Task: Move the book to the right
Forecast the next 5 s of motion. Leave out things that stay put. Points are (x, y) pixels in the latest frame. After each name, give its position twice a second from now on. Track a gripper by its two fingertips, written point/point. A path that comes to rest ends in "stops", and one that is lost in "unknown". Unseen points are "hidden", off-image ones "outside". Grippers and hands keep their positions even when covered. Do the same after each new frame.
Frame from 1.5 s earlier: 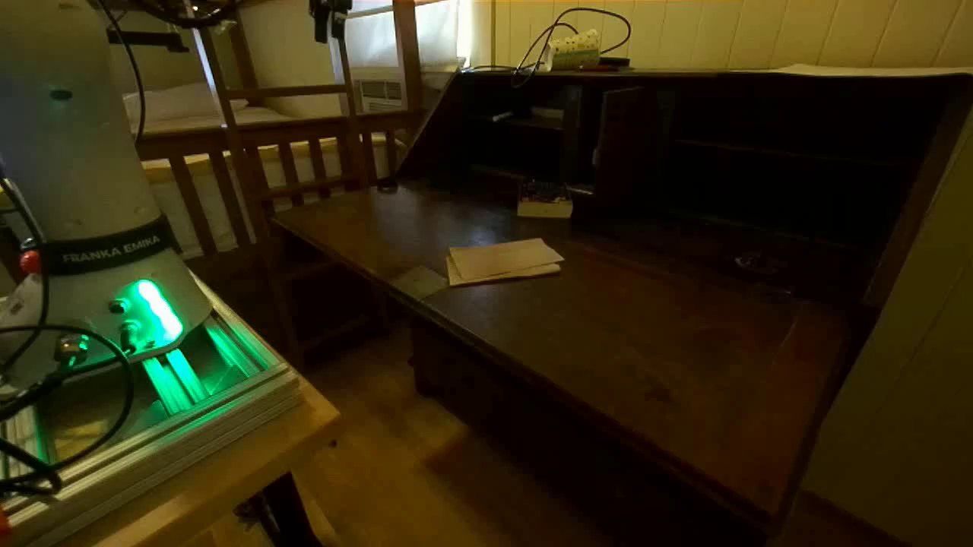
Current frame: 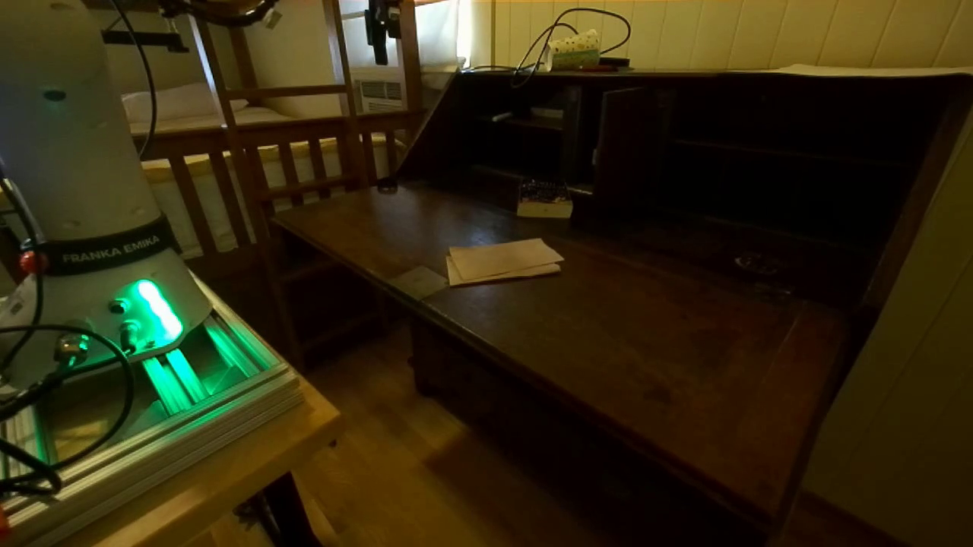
gripper: (397, 37)/(385, 63) (418, 45)/(410, 80) (454, 41)/(432, 83) (485, 44)/(457, 86) (522, 61)/(488, 99) (543, 114)/(506, 142) (542, 120)/(506, 147) (537, 130)/(501, 156) (524, 165)/(490, 188) (527, 173)/(494, 196) (541, 183)/(505, 202)

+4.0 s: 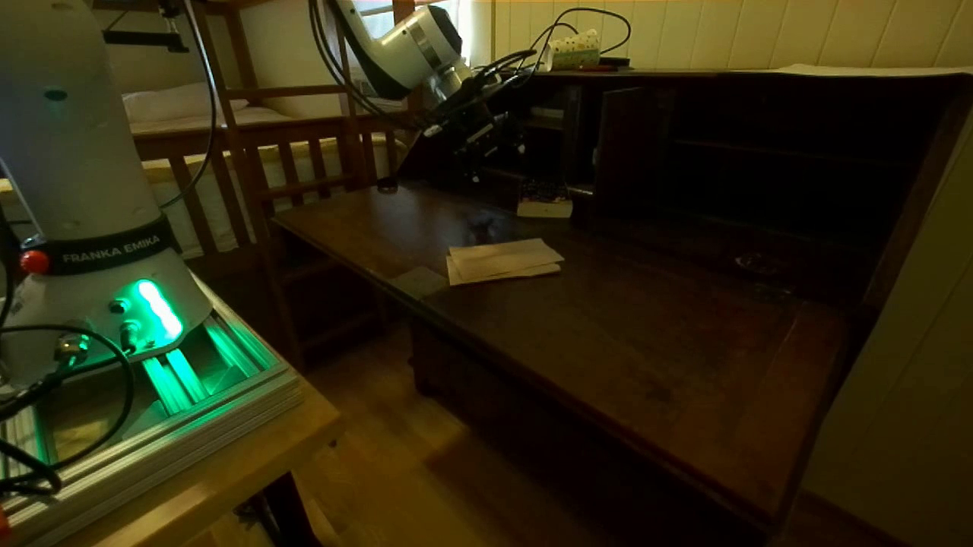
thick paperback book: (544, 199) (544, 199) (544, 199) (544, 199) (544, 199) (551, 199) (556, 197) (560, 194) (544, 179) (551, 176) (544, 200)
gripper: (524, 165)/(490, 188) (527, 173)/(494, 196) (541, 183)/(505, 202) (542, 181)/(507, 200) (549, 182)/(515, 203) (551, 190)/(520, 208) (551, 192)/(536, 200) (543, 187)/(541, 188) (538, 149)/(536, 149) (551, 146)/(549, 147) (545, 153)/(544, 153)

